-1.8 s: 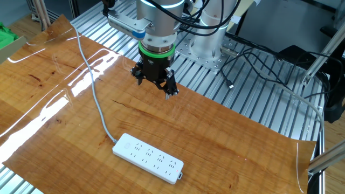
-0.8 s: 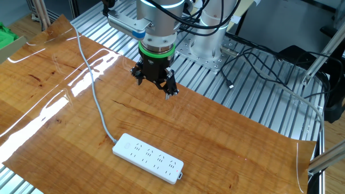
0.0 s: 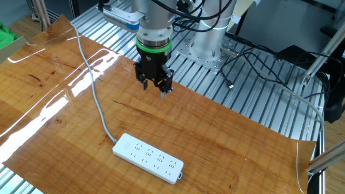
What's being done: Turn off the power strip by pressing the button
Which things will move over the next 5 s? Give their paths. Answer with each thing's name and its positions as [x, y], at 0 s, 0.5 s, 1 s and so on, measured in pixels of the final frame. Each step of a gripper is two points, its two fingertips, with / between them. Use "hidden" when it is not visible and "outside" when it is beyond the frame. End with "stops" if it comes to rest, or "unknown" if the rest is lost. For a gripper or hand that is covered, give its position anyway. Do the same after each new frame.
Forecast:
gripper: [163, 96]/[144, 87] [157, 96]/[150, 93] [150, 104]/[150, 104] [142, 120]/[139, 118] [132, 130]/[127, 128] [127, 137]/[120, 133] stops

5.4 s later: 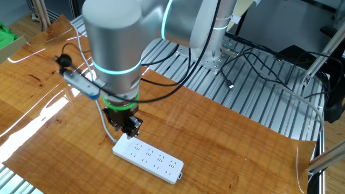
gripper: [129, 136]/[119, 130] [126, 140]/[116, 134] [124, 143]/[113, 137] [129, 145]/[114, 137] [126, 148]/[111, 139] stops

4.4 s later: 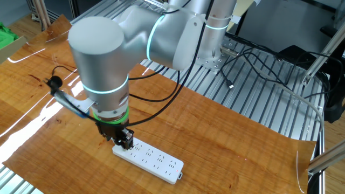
gripper: [125, 148]/[111, 139] [126, 147]/[112, 138] [125, 147]/[112, 138] [125, 148]/[111, 139] [125, 157]/[111, 147] [116, 172]/[102, 162] [111, 178]/[96, 167] [113, 164]/[98, 154] [117, 148]/[103, 139] [120, 147]/[106, 138] [121, 147]/[106, 139]

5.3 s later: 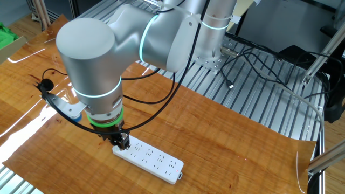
gripper: [121, 148]/[107, 139] [120, 154]/[106, 144] [121, 153]/[107, 143] [120, 153]/[106, 144] [121, 153]/[106, 143] [127, 135]/[112, 126] [127, 140]/[113, 130] [124, 143]/[110, 134] stops

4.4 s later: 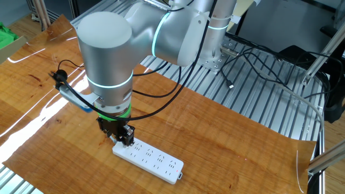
gripper: [125, 145]/[110, 136] [126, 144]/[112, 136] [124, 144]/[109, 135] [125, 143]/[111, 134] [127, 142]/[113, 134] [127, 142]/[113, 133] [127, 141]/[113, 132] [126, 146]/[112, 138] [127, 144]/[113, 135] [123, 138]/[109, 129] [120, 138]/[106, 128]

